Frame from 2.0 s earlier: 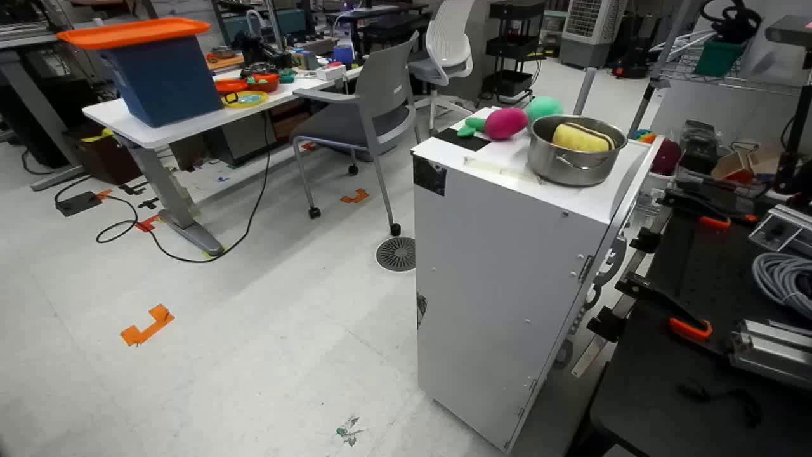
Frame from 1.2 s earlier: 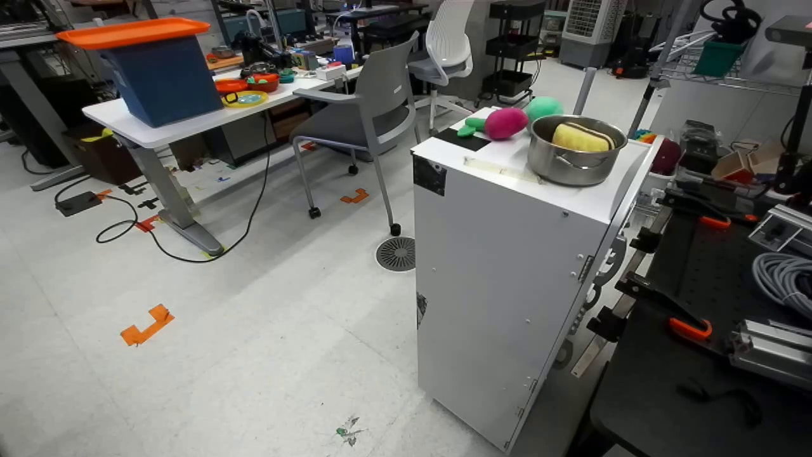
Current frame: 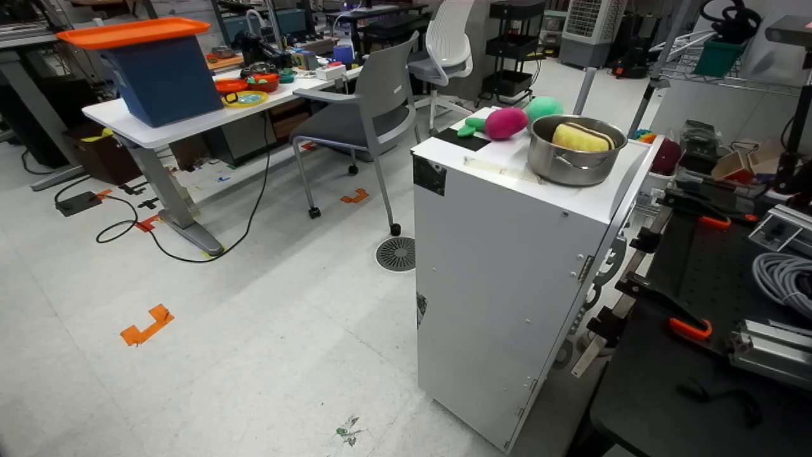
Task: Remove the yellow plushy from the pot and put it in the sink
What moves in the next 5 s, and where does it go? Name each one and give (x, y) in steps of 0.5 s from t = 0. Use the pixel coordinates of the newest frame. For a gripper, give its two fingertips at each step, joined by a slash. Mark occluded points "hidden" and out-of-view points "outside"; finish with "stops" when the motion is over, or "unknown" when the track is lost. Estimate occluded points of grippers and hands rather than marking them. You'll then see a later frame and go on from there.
gripper: outside outside outside outside outside outside outside/(640, 15) (632, 12)/(608, 31) (637, 24)/(607, 44) (636, 28)/(607, 48) (610, 56)/(583, 77)

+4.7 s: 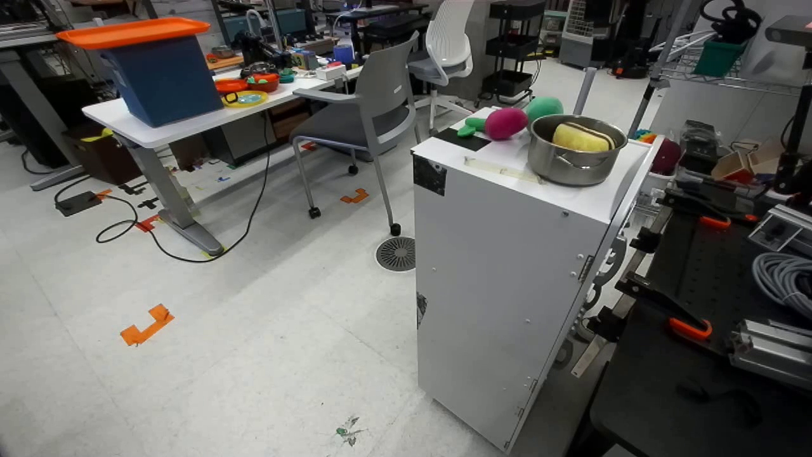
gripper: (629, 39)/(601, 60) (591, 68)/(566, 90) (573, 95)/(551, 119) (579, 96)/(546, 116) (593, 108)/(559, 129) (607, 120)/(573, 142) (607, 121)/(573, 143) (594, 115)/(561, 137) stops

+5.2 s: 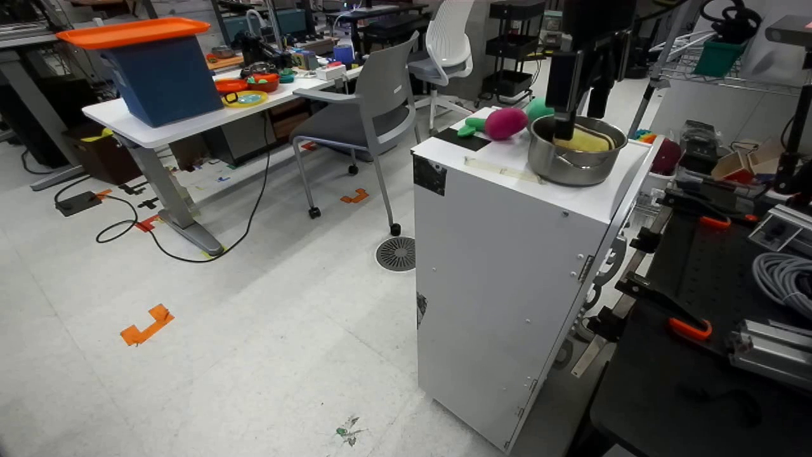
yellow plush toy: (582, 142) (581, 143) (580, 144) (580, 145) (581, 130) (582, 104) (587, 71) (601, 37) (610, 26) (605, 37) (608, 28)
gripper: (594, 117)/(564, 138) (591, 123)/(567, 141) (582, 134)/(575, 140) (580, 138)/(578, 139) (582, 124)/(580, 125) (582, 92)/(580, 93) (586, 60)/(584, 61) (604, 20)/(602, 21) (618, 10)/(616, 10) (606, 27)/(604, 28) (610, 17)/(608, 18)

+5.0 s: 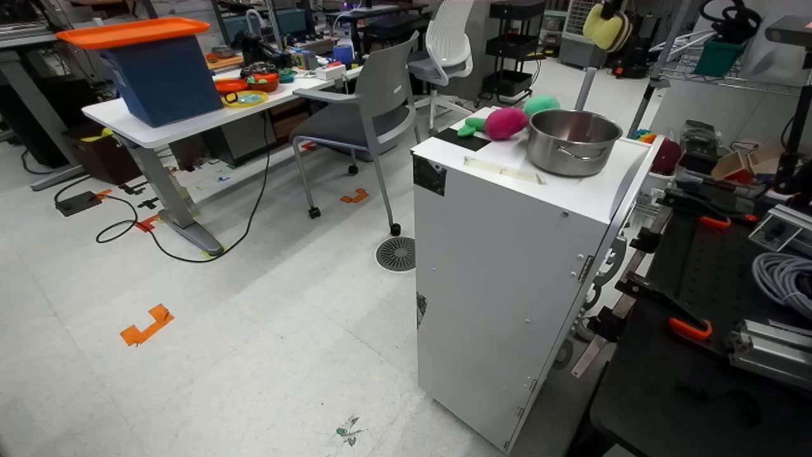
gripper: (610, 17)/(608, 18) (623, 10)/(596, 14) (631, 1)/(586, 4) stops

